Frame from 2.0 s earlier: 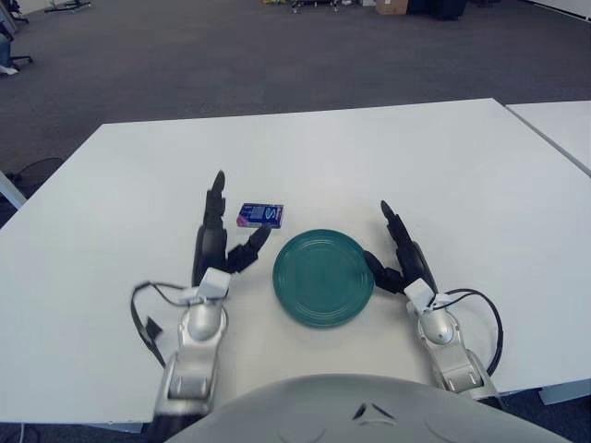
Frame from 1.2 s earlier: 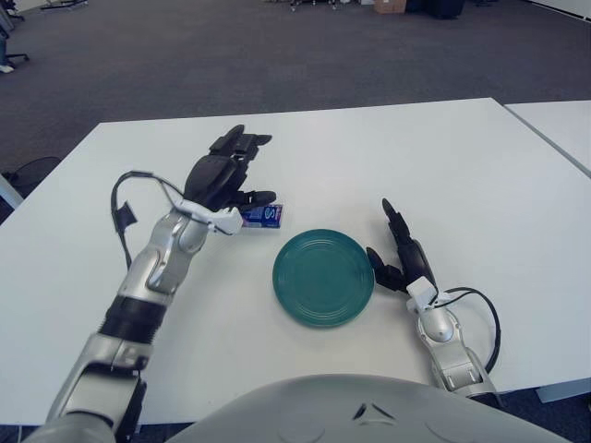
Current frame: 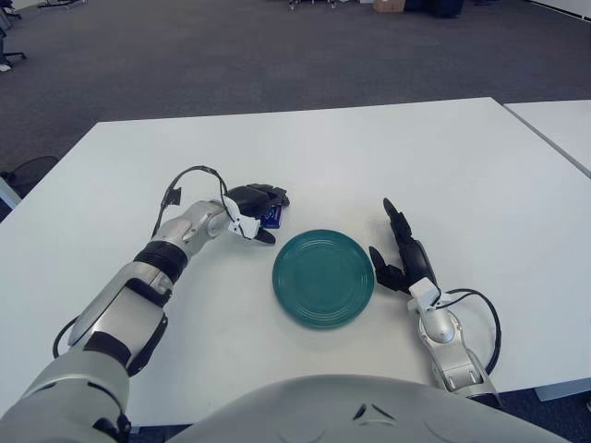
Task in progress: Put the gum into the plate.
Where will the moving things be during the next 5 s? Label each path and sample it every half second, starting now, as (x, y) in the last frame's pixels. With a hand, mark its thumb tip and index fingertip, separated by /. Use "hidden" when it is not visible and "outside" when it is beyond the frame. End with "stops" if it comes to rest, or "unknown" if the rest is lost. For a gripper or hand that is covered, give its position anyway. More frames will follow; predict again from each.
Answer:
blue gum pack: (260, 216) (260, 216) (260, 215) (258, 207) (254, 202) (249, 200) (245, 195) (252, 200) (272, 221) (291, 242) (306, 255)
left robot hand: (273, 241)/(287, 203) (273, 242)/(288, 203) (277, 232)/(287, 202) (276, 223)/(285, 197) (272, 218)/(282, 194) (267, 215)/(279, 193) (266, 208)/(279, 189) (275, 209)/(291, 194) (295, 233)/(314, 221) (314, 257)/(336, 248) (327, 275)/(353, 258)
right robot hand: (371, 247)/(385, 199) (374, 246)/(387, 199) (376, 246)/(388, 199) (378, 245)/(389, 199) stops

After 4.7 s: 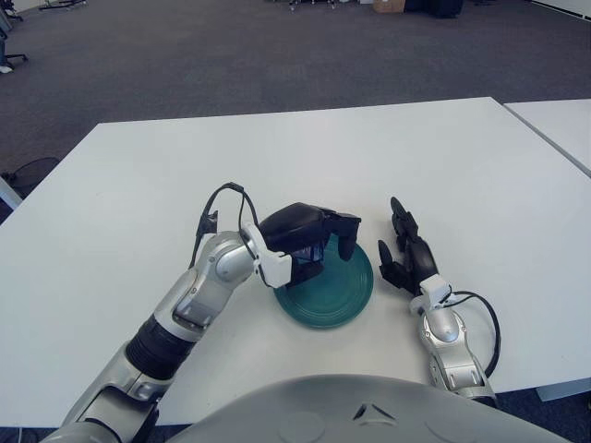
blue gum pack: (298, 250) (311, 258) (323, 267) (336, 275) stops
left robot hand: (321, 267)/(345, 258) (330, 281)/(358, 258) (339, 296)/(370, 258) (348, 310)/(382, 258) (346, 309)/(383, 233) (333, 272)/(349, 198) (307, 240)/(292, 177) (287, 263)/(270, 196) (267, 285)/(248, 216) (256, 291)/(238, 227) (259, 276)/(245, 225)
right robot hand: (380, 242)/(393, 197) (383, 244)/(390, 201) (385, 245)/(387, 204) (388, 247)/(384, 207) (386, 248)/(384, 207) (386, 245)/(386, 205) (385, 243)/(387, 202) (386, 247)/(384, 203) (387, 250)/(380, 205) (381, 255)/(376, 206) (367, 261)/(372, 207)

